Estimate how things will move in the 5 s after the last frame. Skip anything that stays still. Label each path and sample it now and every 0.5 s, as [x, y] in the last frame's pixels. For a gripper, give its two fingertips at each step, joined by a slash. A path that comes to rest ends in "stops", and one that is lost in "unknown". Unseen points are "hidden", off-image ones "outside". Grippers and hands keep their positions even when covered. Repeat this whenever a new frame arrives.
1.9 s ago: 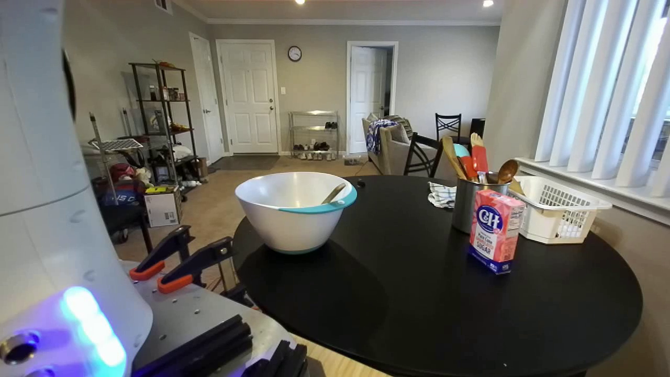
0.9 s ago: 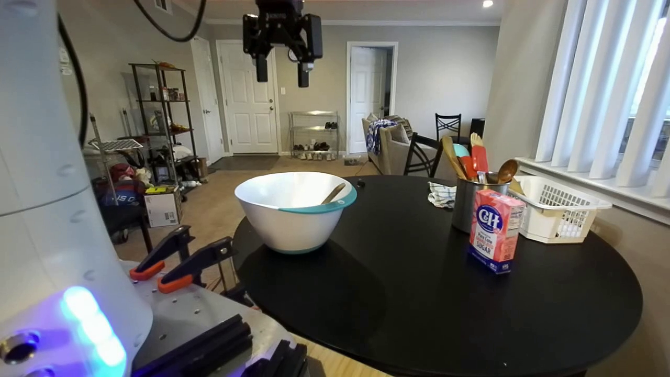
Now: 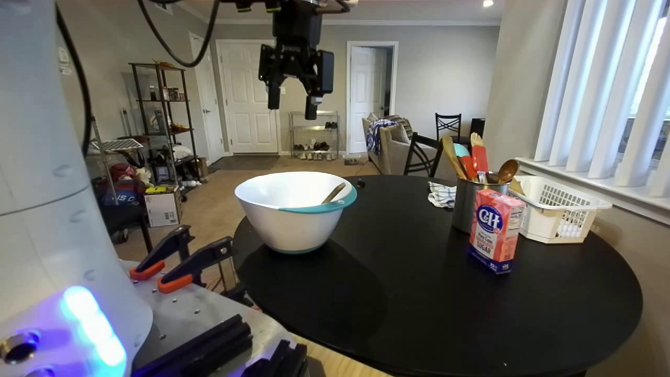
gripper: [309, 120]/[275, 111] [312, 146]/[283, 130] [317, 186]/[296, 167] [324, 198]/[309, 181] [337, 190]/[317, 176] [345, 179]/[322, 168] [346, 180]/[322, 169] [336, 182]/[314, 168] [318, 169]/[300, 143] [322, 163]/[313, 131] [325, 175]/[319, 141]

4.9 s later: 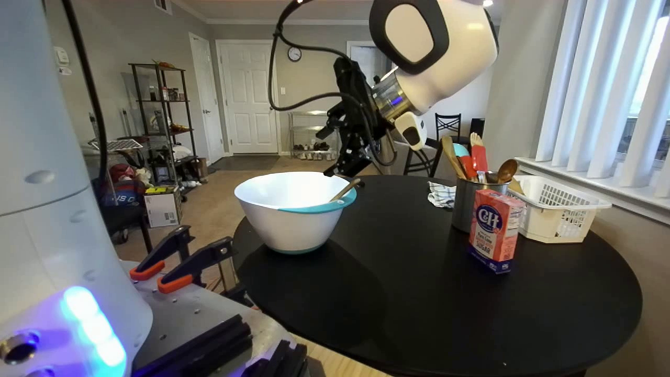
gripper: [325, 174]/[318, 140] [325, 174]/[318, 140] [331, 187]/[325, 152] [339, 192]/[334, 157] [348, 196]/[340, 162] [348, 197]/[341, 163] [352, 200]/[343, 165] [359, 216]/[346, 180] [363, 191]/[346, 156] [355, 184]/[336, 149] [347, 188]/[326, 153]

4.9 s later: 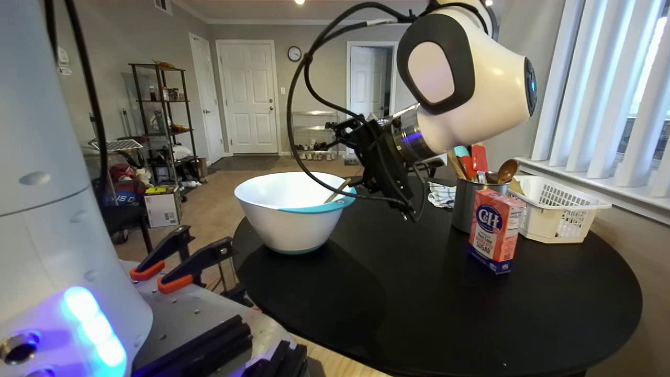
wooden spoon: [325, 204] [321, 208] [320, 208] [320, 208] [319, 208] [319, 208] [319, 208] [318, 207] [319, 199] [324, 186] [328, 173]
gripper: [348, 184]/[328, 148] [346, 199]/[323, 167] [356, 207]/[331, 175] [352, 210]/[330, 175] [339, 202]/[319, 165] [334, 199]/[313, 164] [339, 201]/[317, 168] [334, 196]/[322, 178] [333, 192]/[330, 188] [338, 187]/[335, 183] [346, 152]/[342, 148]

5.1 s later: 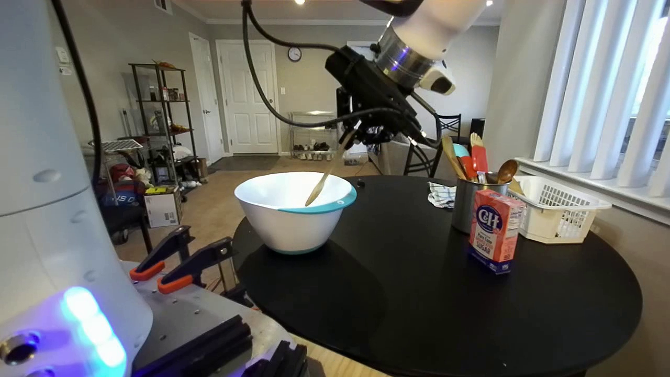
wooden spoon: [329, 172] [314, 143] [319, 157] [326, 173] [327, 173] [335, 170] [336, 161] [333, 163] [320, 164] [314, 169] [311, 173]
gripper: [346, 148]/[342, 144] [326, 118]/[322, 115] [330, 128]/[325, 127] [334, 146]/[329, 145] [333, 146]/[329, 145] [339, 144]/[334, 144] [338, 133]/[333, 133] [335, 134]/[330, 134] [322, 134]/[318, 134] [317, 140]/[313, 140] [311, 141]/[306, 141]

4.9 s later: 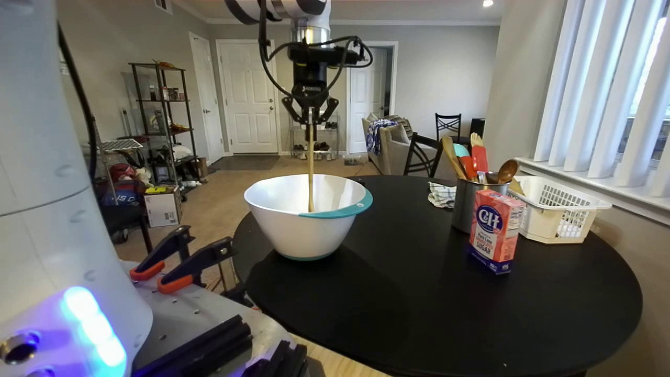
wooden spoon: [311, 173] [311, 173] [310, 174] [311, 175] [321, 178] [323, 180] [321, 182] [321, 181] [314, 176] [298, 175] [282, 172]
gripper: [313, 141]/[308, 141] [298, 145]/[294, 144] [303, 145]/[299, 145] [315, 145]/[310, 145] [327, 150]/[322, 150] [328, 150]/[323, 150] [327, 150]/[323, 150] [327, 149]/[322, 149] [320, 145]/[316, 145] [304, 139]/[300, 139] [282, 138]/[277, 137]

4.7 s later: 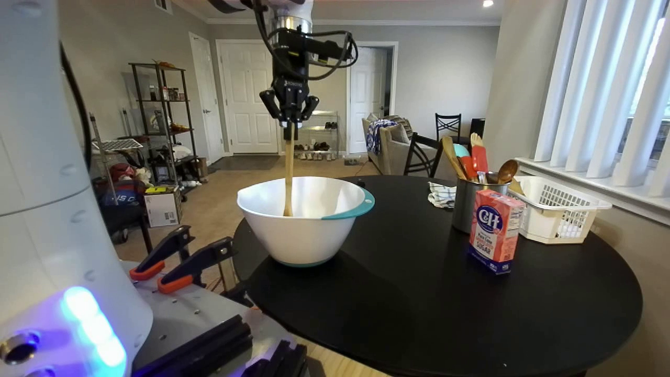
wooden spoon: [289, 176] [275, 168] [285, 166] [297, 170] [309, 173] [317, 175] [313, 180] [302, 181] [294, 176] [290, 171] [282, 172]
gripper: [294, 140]/[289, 140] [277, 134]/[273, 133] [284, 126]/[281, 126] [294, 133]/[291, 133] [306, 135]/[302, 136] [315, 143]/[312, 144] [312, 148]/[308, 149] [302, 148]/[298, 148] [293, 139]/[289, 139] [290, 132]/[287, 132] [283, 137]/[280, 137]

